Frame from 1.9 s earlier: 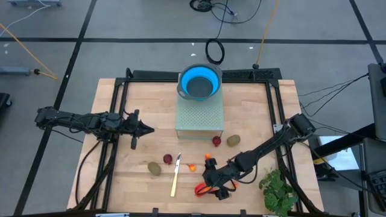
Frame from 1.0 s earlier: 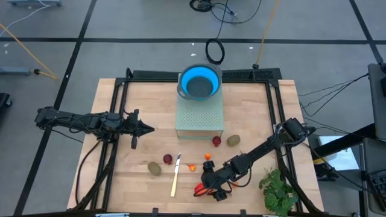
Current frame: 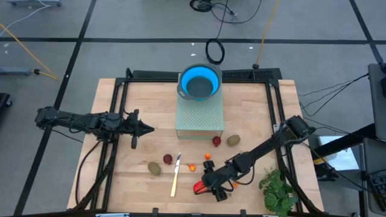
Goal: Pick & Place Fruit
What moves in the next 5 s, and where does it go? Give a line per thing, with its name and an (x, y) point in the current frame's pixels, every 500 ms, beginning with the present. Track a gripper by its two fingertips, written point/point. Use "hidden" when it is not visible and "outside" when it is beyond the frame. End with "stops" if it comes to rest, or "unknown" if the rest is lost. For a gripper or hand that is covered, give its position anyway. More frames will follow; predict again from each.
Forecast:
red-orange bell pepper: (203, 186) (200, 170) (205, 151) (205, 149) (204, 138) (203, 109) (210, 80) (212, 67) (207, 69) (200, 73) (198, 76)
robot's right gripper: (205, 193)/(202, 183) (199, 177)/(198, 165) (203, 156)/(203, 144) (203, 156)/(203, 143) (201, 140)/(201, 129) (202, 107)/(202, 98) (209, 79)/(212, 70) (211, 67)/(215, 58) (202, 74)/(206, 63) (193, 80)/(196, 71) (193, 81)/(196, 74)

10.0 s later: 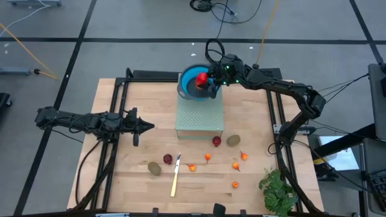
robot's right gripper: (197, 85)/(200, 77) (198, 88)/(202, 77) (197, 83)/(201, 72) (207, 88)/(209, 74) (227, 112)/(227, 99) (241, 126)/(240, 115) (243, 124)/(242, 117) (241, 125)/(241, 119) (242, 136)/(240, 126) (244, 147)/(242, 134) (241, 148)/(238, 135)

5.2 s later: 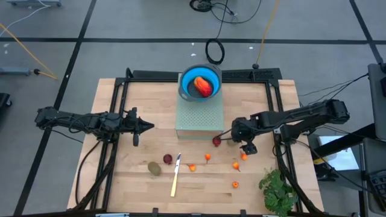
brown potato: (233, 140) (233, 140) (233, 140) (233, 140) (234, 140) (234, 139) (230, 138) (224, 137) (219, 137) (217, 134) (215, 129)
robot's right gripper: (240, 148)/(236, 135) (236, 147)/(233, 134) (235, 147)/(232, 135) (236, 148)/(233, 136) (235, 147)/(233, 137) (236, 144)/(235, 137) (234, 150)/(233, 142) (222, 149)/(221, 142) (216, 142)/(216, 136) (216, 141)/(215, 135) (214, 133)/(215, 125)

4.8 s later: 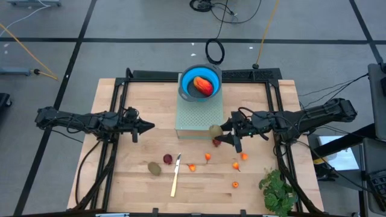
brown potato: (216, 132) (215, 125) (214, 123) (214, 124) (213, 124) (212, 123) (212, 123) (211, 124) (212, 125) (213, 124) (211, 122)
robot's left gripper: (155, 125)/(155, 126) (155, 118)/(154, 121) (159, 115)/(157, 119) (168, 115)/(165, 118) (187, 116)/(185, 120) (198, 117)/(198, 119) (208, 120)/(209, 122) stops
robot's right gripper: (215, 137)/(215, 130) (213, 131)/(213, 122) (212, 128)/(213, 117) (212, 127)/(213, 117) (213, 121)/(214, 113) (213, 120)/(214, 114) (210, 122)/(210, 118) (211, 123)/(211, 119) (212, 124)/(212, 121) (212, 122)/(212, 118) (208, 121)/(208, 118)

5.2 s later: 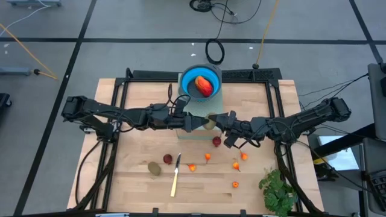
brown potato: (210, 121) (209, 121) (209, 120) (207, 119) (207, 119) (208, 119) (208, 120) (209, 121) (208, 117) (208, 105) (206, 91)
robot's left gripper: (208, 120)/(210, 122) (208, 120)/(210, 122) (208, 120)/(210, 123) (207, 122)/(210, 124) (208, 118)/(211, 120) (208, 119)/(210, 120) (208, 120)/(210, 121) (208, 122)/(210, 123) (207, 116)/(209, 117) (207, 104)/(209, 106) (204, 90)/(207, 93)
robot's right gripper: (207, 120)/(207, 116) (207, 119)/(207, 115) (207, 119)/(207, 115) (207, 117)/(207, 112) (207, 118)/(207, 114) (207, 118)/(207, 114) (208, 118)/(208, 112) (213, 111)/(213, 105) (220, 107)/(222, 101) (227, 110)/(227, 110) (235, 122)/(235, 122)

